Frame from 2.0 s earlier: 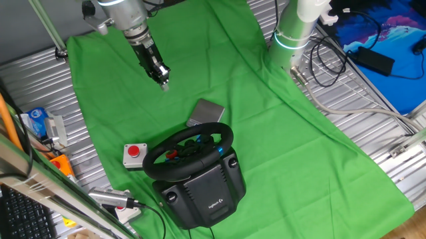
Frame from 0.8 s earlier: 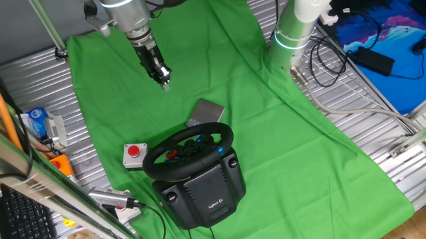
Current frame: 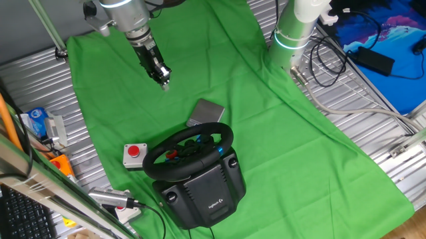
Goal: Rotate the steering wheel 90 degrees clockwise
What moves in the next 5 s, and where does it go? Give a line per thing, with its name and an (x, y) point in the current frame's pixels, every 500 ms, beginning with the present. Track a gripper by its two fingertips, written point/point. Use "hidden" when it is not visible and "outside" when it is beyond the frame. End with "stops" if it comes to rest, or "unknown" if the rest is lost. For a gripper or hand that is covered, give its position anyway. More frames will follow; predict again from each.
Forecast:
gripper: (165, 89)/(165, 89) (165, 89)/(165, 89) (165, 89)/(165, 89) (164, 86)/(164, 86) (159, 84)/(159, 84) (154, 89)/(154, 89) (158, 96)/(158, 96) (163, 97)/(163, 97) stops

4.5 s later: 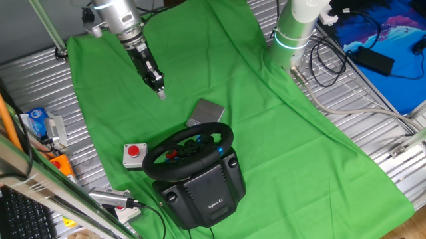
gripper: (163, 97)/(163, 97) (162, 97)/(162, 97) (163, 99)/(163, 99) (166, 115)/(166, 115) (175, 124)/(175, 124) (186, 129)/(186, 129) (190, 131)/(190, 131) stops

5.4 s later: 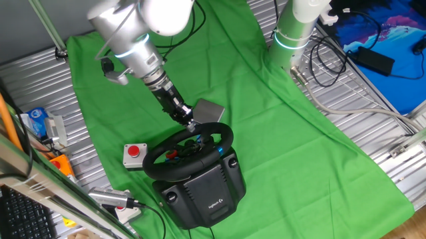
gripper: (191, 129)/(191, 129) (197, 128)/(197, 128) (199, 128)/(199, 128) (200, 135)/(200, 135) (203, 134)/(203, 134) (207, 134)/(207, 134) (209, 134)/(209, 134) (210, 135)/(210, 135) (208, 137)/(208, 137) (205, 138)/(205, 138) (204, 136)/(204, 136)

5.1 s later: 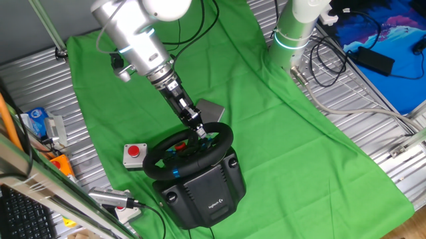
gripper: (203, 135)/(203, 135) (205, 135)/(205, 135) (206, 134)/(206, 134) (206, 134)/(206, 134) (206, 134)/(206, 134) (206, 134)/(206, 134) (208, 134)/(208, 134) (212, 135)/(212, 135) (214, 135)/(214, 135) (214, 139)/(214, 139) (214, 140)/(214, 140)

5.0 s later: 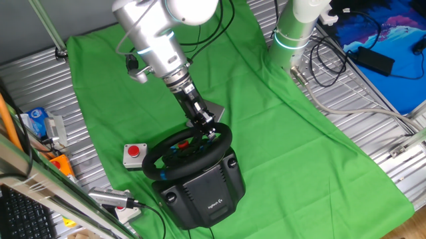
gripper: (214, 140)/(214, 140) (214, 140)/(214, 140) (213, 147)/(213, 147) (207, 150)/(207, 150) (201, 151)/(201, 151) (194, 154)/(194, 154) (188, 156)/(188, 156) (189, 154)/(189, 154) (194, 148)/(194, 148) (198, 147)/(198, 147) (199, 147)/(199, 147)

